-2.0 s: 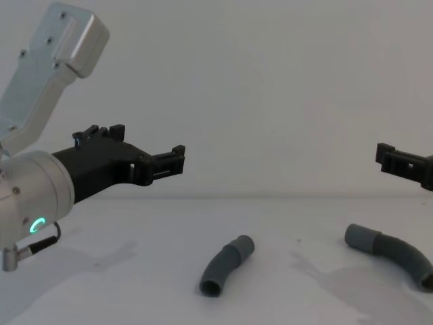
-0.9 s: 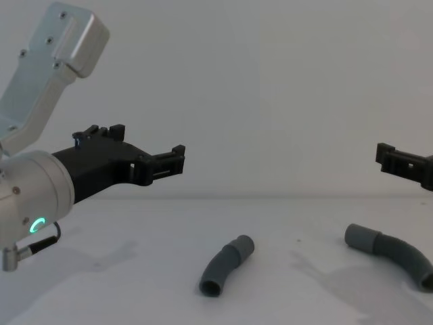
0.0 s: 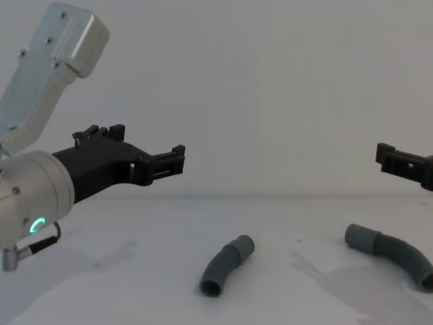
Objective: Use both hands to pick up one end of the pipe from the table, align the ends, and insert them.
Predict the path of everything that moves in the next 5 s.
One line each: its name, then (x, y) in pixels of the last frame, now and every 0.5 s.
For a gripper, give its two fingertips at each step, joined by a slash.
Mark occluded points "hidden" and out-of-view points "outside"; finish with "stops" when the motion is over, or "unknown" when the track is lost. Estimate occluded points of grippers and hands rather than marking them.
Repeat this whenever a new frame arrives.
left gripper: (179, 157)/(118, 134) (180, 157)/(119, 134) (191, 172)/(133, 152) (208, 188)/(154, 174) (239, 209)/(196, 198) (253, 223)/(211, 208) (255, 237)/(217, 218) (263, 247)/(225, 228) (266, 258)/(228, 238) (267, 266)/(230, 246) (268, 269)/(232, 250)

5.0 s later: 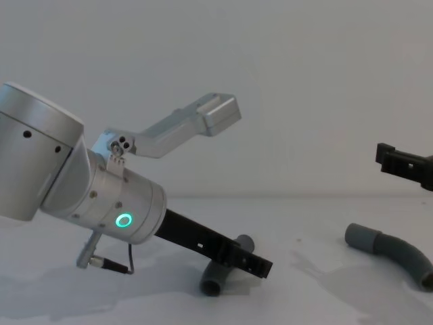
gray hose with white connector: (229, 261) (229, 261) (229, 261) (233, 264) (237, 267) stops
left gripper: (268, 269)/(232, 250) (269, 272)/(233, 252) (270, 274)/(233, 253) (262, 270)/(239, 256) (254, 267)/(244, 259) stops
right gripper: (382, 154)/(432, 162) (382, 154)/(432, 162) (382, 154)/(432, 162) (382, 154)/(432, 162) (382, 154)/(432, 162) (380, 159)/(432, 165) (381, 173)/(432, 175) (386, 200)/(432, 197) (388, 221)/(431, 215) (383, 235)/(427, 227) (376, 244)/(419, 236)

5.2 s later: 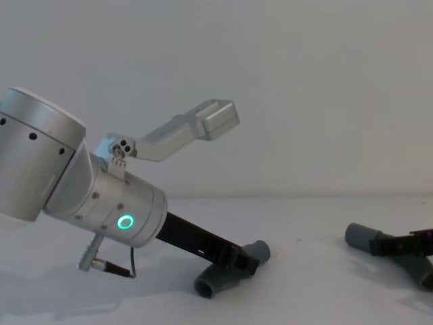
gray hose with white connector: (237, 267) (237, 267) (237, 267) (237, 267) (237, 267) (238, 259) (239, 250) (239, 241) (239, 229) (239, 217) (237, 232)
gray hose with socket cuff: (394, 252) (394, 252) (394, 252) (394, 252) (394, 252) (393, 243) (391, 231) (390, 220) (393, 211) (397, 202) (409, 225)
left gripper: (254, 267)/(244, 259) (254, 267)/(244, 259) (254, 267)/(244, 259) (254, 267)/(244, 259) (254, 267)/(244, 259) (254, 261)/(245, 252) (255, 253)/(245, 244) (256, 245)/(246, 235) (255, 236)/(245, 222) (254, 227)/(244, 209) (249, 244)/(240, 221)
right gripper: (373, 248)/(415, 239) (370, 251)/(411, 242) (371, 256)/(410, 246) (371, 260)/(411, 249) (377, 261)/(406, 248) (381, 251)/(403, 239) (385, 239)/(401, 228) (388, 227)/(398, 217) (396, 220)/(406, 209) (405, 214)/(413, 200) (419, 240)/(428, 222)

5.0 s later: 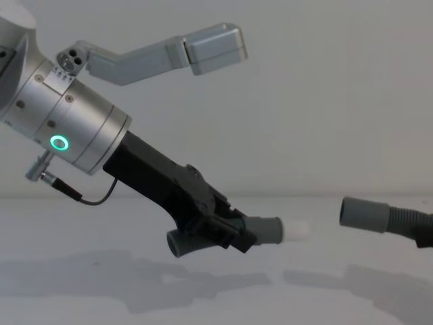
gray hose with white connector: (237, 232) (251, 232) (259, 234) (257, 238) (251, 239) (246, 241) (246, 242) (247, 242) (248, 242) (249, 238) (250, 234)
gray hose with socket cuff: (409, 225) (414, 239) (417, 242) (415, 240) (410, 241) (405, 242) (402, 244) (400, 245) (398, 247) (398, 251) (398, 255)
left gripper: (249, 244)/(240, 221) (262, 244)/(255, 219) (271, 246)/(262, 221) (269, 250)/(260, 225) (264, 251)/(255, 226) (258, 253)/(250, 227) (259, 253)/(250, 228) (260, 254)/(251, 228) (261, 254)/(252, 228) (261, 251)/(253, 225) (262, 247)/(254, 222)
right gripper: (419, 240)/(428, 222) (426, 256)/(432, 236) (429, 259)/(432, 239) (427, 257)/(432, 237) (422, 258)/(429, 238) (417, 259)/(425, 238) (413, 259)/(421, 239) (410, 260)/(418, 240) (407, 261)/(416, 242) (408, 265)/(416, 247) (408, 270)/(417, 251)

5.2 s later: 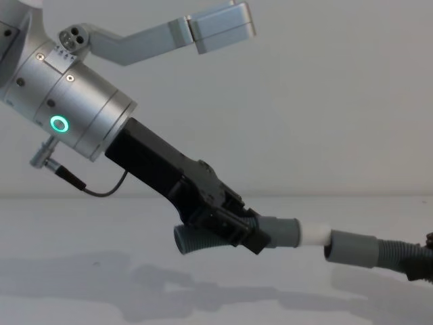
gray hose with white connector: (251, 233) (261, 238) (260, 238) (257, 236) (253, 234) (249, 233) (246, 231) (244, 232) (244, 232) (246, 231) (249, 232)
gray hose with socket cuff: (398, 257) (403, 253) (400, 251) (396, 251) (393, 251) (389, 251) (388, 251) (386, 249) (388, 249) stops
left gripper: (262, 246)/(254, 221) (273, 251)/(265, 226) (273, 251)/(264, 225) (268, 248)/(260, 224) (264, 246)/(256, 222) (260, 244)/(252, 220) stops
right gripper: (409, 272)/(417, 253) (409, 267)/(417, 249) (406, 263)/(414, 246) (404, 263)/(412, 247) (401, 263)/(410, 247) (399, 263)/(408, 248) (398, 263)/(407, 248) (395, 262)/(405, 246) (397, 261)/(407, 246) stops

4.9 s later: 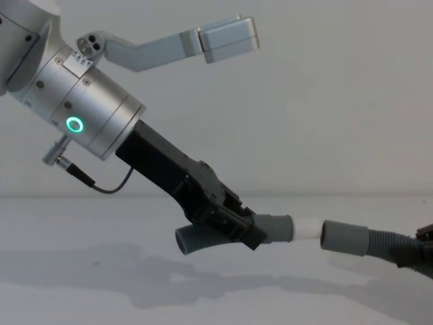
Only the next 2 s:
left gripper: (259, 241)/(250, 219) (261, 245)/(253, 222) (263, 248)/(255, 225) stops

